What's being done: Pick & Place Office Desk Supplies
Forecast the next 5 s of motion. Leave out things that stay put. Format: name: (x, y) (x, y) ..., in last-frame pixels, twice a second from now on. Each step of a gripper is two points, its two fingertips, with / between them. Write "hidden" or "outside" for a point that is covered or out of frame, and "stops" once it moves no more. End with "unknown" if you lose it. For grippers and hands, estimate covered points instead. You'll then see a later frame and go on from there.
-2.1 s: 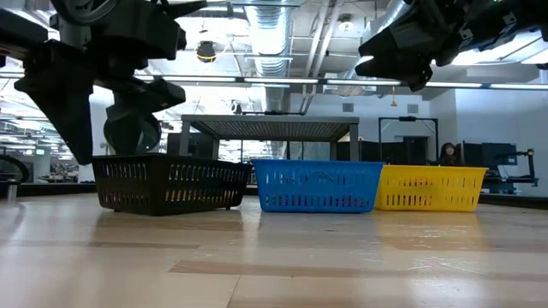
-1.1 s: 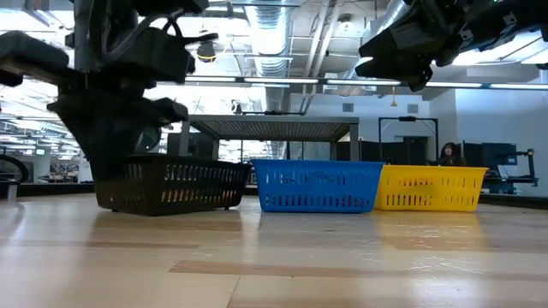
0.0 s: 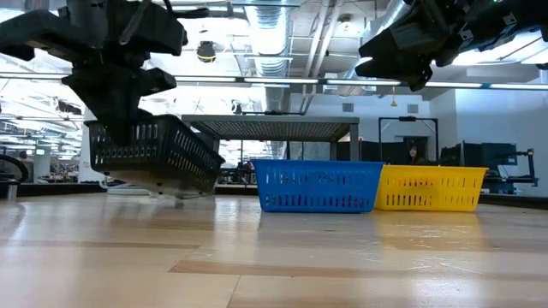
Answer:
black plastic basket: (154, 157) (155, 112) (163, 70) (181, 72) (201, 84) (214, 95) (218, 103) stops
robot's left gripper: (125, 145)/(125, 145) (128, 105)/(128, 105) (139, 59)/(139, 59) (177, 54)/(177, 54) (201, 77)/(201, 77) (210, 86)/(210, 86) (211, 102)/(211, 102) (205, 103)/(202, 103) (220, 73)/(215, 71) (251, 54)/(232, 58) (258, 129)/(236, 137)
robot's right gripper: (360, 53)/(357, 71) (359, 52)/(356, 70) (359, 51)/(356, 70) (360, 52)/(356, 70) (362, 53)/(357, 71) (362, 53)/(356, 70) (359, 58)/(354, 73) (354, 63)/(350, 76) (354, 63)/(350, 75) (369, 69)/(361, 80) (391, 41)/(379, 57)

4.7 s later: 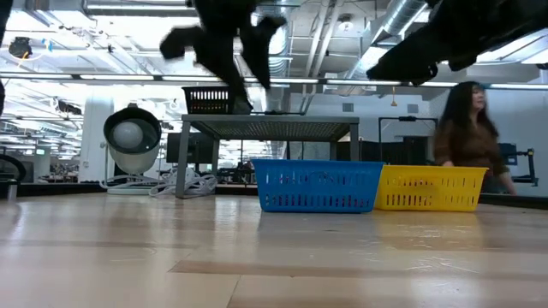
blue plastic basket: (317, 185) (317, 185) (317, 185) (317, 185) (310, 185) (297, 185) (292, 185) (285, 149) (289, 130) (285, 110) (285, 100)
robot's left gripper: (266, 88)/(247, 97) (262, 130)/(238, 138) (262, 155)/(236, 164) (268, 163)/(245, 173) (261, 167)/(252, 171) (256, 168)/(255, 168) (248, 167)/(248, 167) (249, 114)/(248, 114) (260, 96)/(259, 96) (262, 78)/(262, 78) (275, 33)/(275, 33)
robot's right gripper: (378, 64)/(368, 77) (399, 37)/(390, 52) (407, 15)/(397, 33) (406, 11)/(397, 30) (406, 11)/(397, 30) (406, 10)/(397, 30) (402, 14)/(393, 33) (396, 10)/(390, 30) stops

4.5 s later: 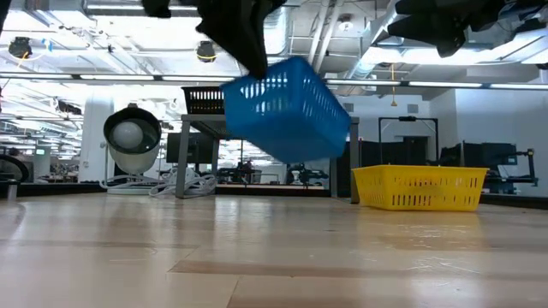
blue plastic basket: (285, 110) (285, 100) (285, 90) (281, 91) (276, 95) (273, 97) stops
robot's left gripper: (262, 78)/(262, 78) (275, 33)/(275, 33) (276, 60)/(276, 60) (279, 70)/(279, 70) (272, 75)/(272, 75) (267, 79)/(267, 79) (268, 77)/(266, 80) (280, 69)/(278, 74) outside outside outside
robot's right gripper: (396, 9)/(389, 29) (396, 9)/(389, 29) (396, 9)/(390, 30) (398, 17)/(391, 36) (398, 17)/(391, 36) (398, 17)/(391, 35) (398, 17)/(391, 35) (398, 16)/(391, 35) (365, 42)/(365, 52) (335, 66)/(339, 69) (339, 80)/(339, 81)

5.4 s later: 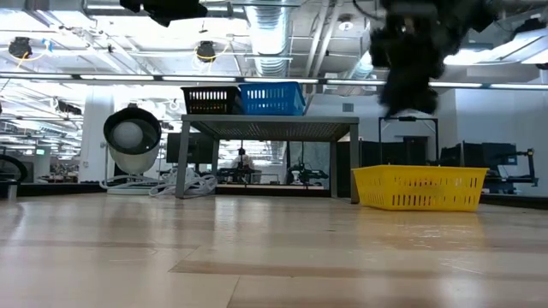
yellow plastic basket: (420, 188) (420, 188) (420, 188) (414, 185) (399, 187) (399, 187) (400, 187) (402, 187) (386, 180) (409, 150) (386, 110)
robot's left gripper: (206, 12)/(198, 3) (205, 12)/(198, 1) (204, 10)/outside (202, 16)/(193, 4) (198, 36)/(189, 25) (198, 35)/(189, 25) (196, 40)/(186, 29) stops
robot's right gripper: (373, 101)/(377, 115) (436, 148)/(450, 154) (431, 155)/(446, 160) (364, 172)/(378, 181) (345, 140)/(357, 146) (329, 150)/(342, 155) (329, 163)/(345, 167) (344, 184)/(358, 186) (368, 185)/(370, 185) (415, 143)/(415, 143) (422, 71)/(422, 71)

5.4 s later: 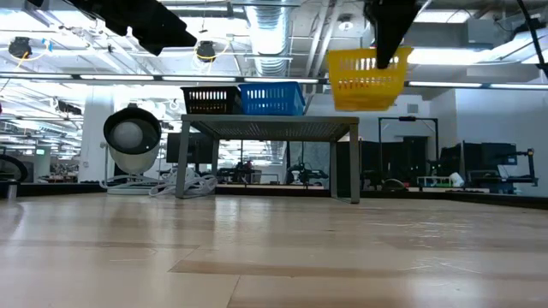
yellow plastic basket: (367, 79) (353, 85) (339, 92) (331, 97) stops
robot's left gripper: (195, 42)/(186, 30) (195, 41)/(186, 30) (195, 41)/(186, 30) (195, 41)/(186, 30) (195, 41)/(186, 30) (195, 41)/(186, 29) (194, 27)/(184, 15) outside outside outside (114, 1)/(114, 1)
robot's right gripper: (382, 69)/(382, 69) (360, 77)/(360, 77) (347, 87)/(347, 87) (338, 92)/(338, 92) (338, 99)/(338, 99) (339, 99)/(337, 99) (328, 78)/(327, 79) (331, 9)/(334, 19) outside outside outside

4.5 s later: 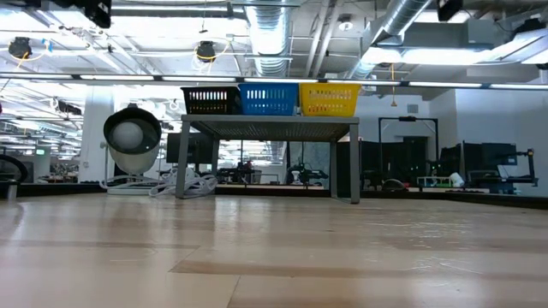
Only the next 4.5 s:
robot's left gripper: outside (114, 1)/(114, 1) (123, 37)/(123, 36) (131, 52)/(131, 51) (137, 66)/(137, 66) (140, 75)/(140, 75) (145, 73)/(145, 73) (146, 62)/(146, 62) (146, 59)/(146, 59) (137, 39)/(137, 39)
robot's right gripper: outside outside (472, 5)/(472, 5) (471, 32)/(471, 32) (460, 56)/(460, 56) (459, 65)/(459, 65) stops

